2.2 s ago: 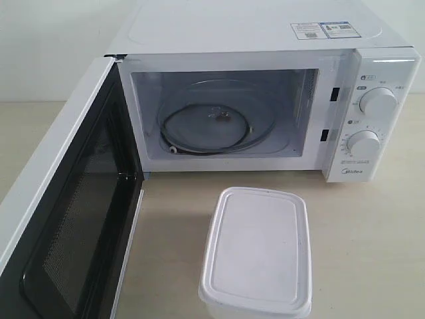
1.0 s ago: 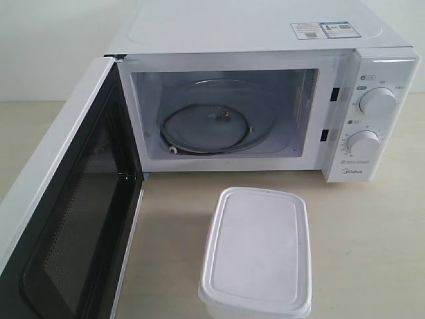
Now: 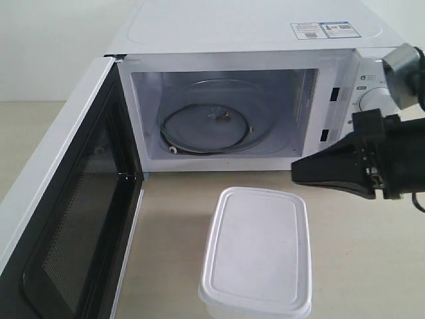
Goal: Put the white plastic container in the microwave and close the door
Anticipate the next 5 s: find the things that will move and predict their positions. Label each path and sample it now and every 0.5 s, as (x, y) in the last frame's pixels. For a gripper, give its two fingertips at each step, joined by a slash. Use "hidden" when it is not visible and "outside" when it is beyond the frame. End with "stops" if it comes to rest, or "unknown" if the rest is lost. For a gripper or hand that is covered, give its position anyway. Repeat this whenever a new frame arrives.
white plastic container: (257, 255) (257, 255) (257, 255) (253, 257) (246, 258) (243, 241) (254, 216) (262, 239) (242, 223) (222, 210) (211, 209)
robot's right gripper: (294, 172)/(294, 172) (317, 230)/(327, 236) (293, 249)/(318, 264) (283, 241)/(304, 258) (289, 244)/(291, 247) (286, 223)/(289, 225) (323, 214)/(325, 217) (330, 236)/(333, 240) (330, 229)/(334, 232) (294, 212)/(298, 215) (271, 214)/(275, 218)

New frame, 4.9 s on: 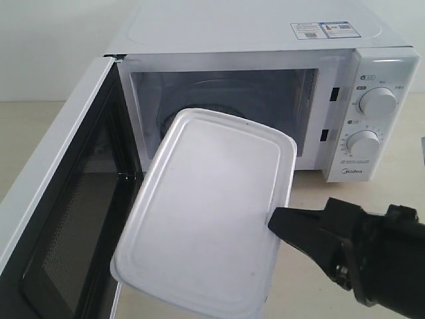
white plastic container: (207, 213) (225, 193) (226, 170) (212, 139) (217, 119) stops
robot's right gripper: (276, 218)/(279, 221) (277, 203)/(281, 207) (268, 191)/(272, 196) (243, 154)/(246, 159) (239, 124)/(241, 129) (227, 114)/(236, 132) (222, 118)/(237, 140) (204, 174)/(233, 173) (214, 174)/(216, 173) (214, 157)/(214, 157) (201, 137)/(201, 137)

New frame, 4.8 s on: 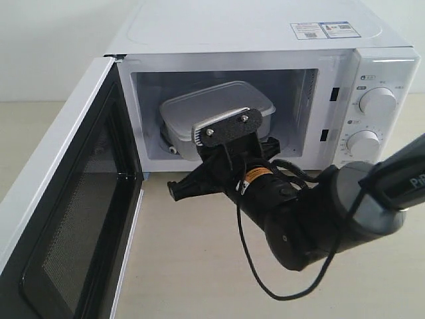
white plastic container: (216, 120) (214, 116) (212, 112) stops
robot's right gripper: (200, 145)/(200, 145) (203, 130)/(203, 130) (218, 122)/(219, 122) (223, 138)/(223, 138) (233, 215)/(233, 215) (279, 291)/(280, 290) outside (303, 316)/(303, 316) (303, 316)/(303, 316) (302, 312)/(302, 311) (301, 308)/(301, 307)

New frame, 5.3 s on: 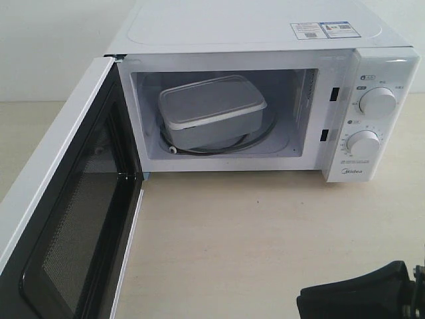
robot's right gripper: (301, 307)/(301, 306) (301, 307)/(301, 306) (301, 307)/(301, 306) (317, 284)/(317, 284) outside outside outside outside stops

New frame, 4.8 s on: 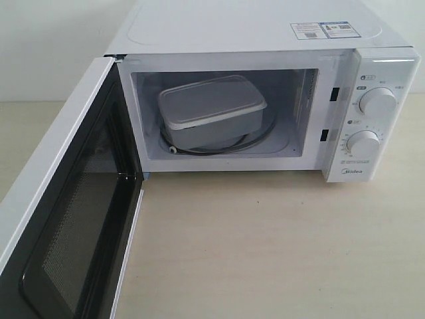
microwave door: (72, 213) (72, 213) (72, 213) (72, 213) (72, 213) (72, 213) (91, 213) (140, 192) (200, 158) (234, 130) (232, 128)
robot's left gripper: outside outside outside outside outside outside outside (115, 172)/(115, 175) (167, 104)/(169, 105) (179, 66)/(181, 68) (177, 38)/(178, 39)

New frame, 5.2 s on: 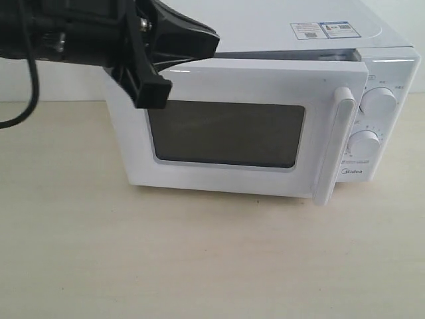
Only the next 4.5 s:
microwave door: (232, 128) (232, 128) (232, 128) (232, 128) (232, 128) (231, 126) (230, 125) (229, 123) (228, 121) (227, 120)
robot's left gripper: (173, 27)/(175, 28) (96, 29)/(98, 31) (50, 90)/(52, 93) (45, 83)/(47, 86) (48, 90)/(49, 93) (47, 84)/(49, 86) (48, 88)/(50, 90) (48, 84)/(50, 86) stops
robot's right gripper: outside outside outside (293, 44)/(293, 44) (298, 97)/(299, 97) (305, 89)/(306, 89) (286, 98)/(286, 98) (278, 82)/(278, 82) (277, 79)/(277, 79) (287, 78)/(288, 78)

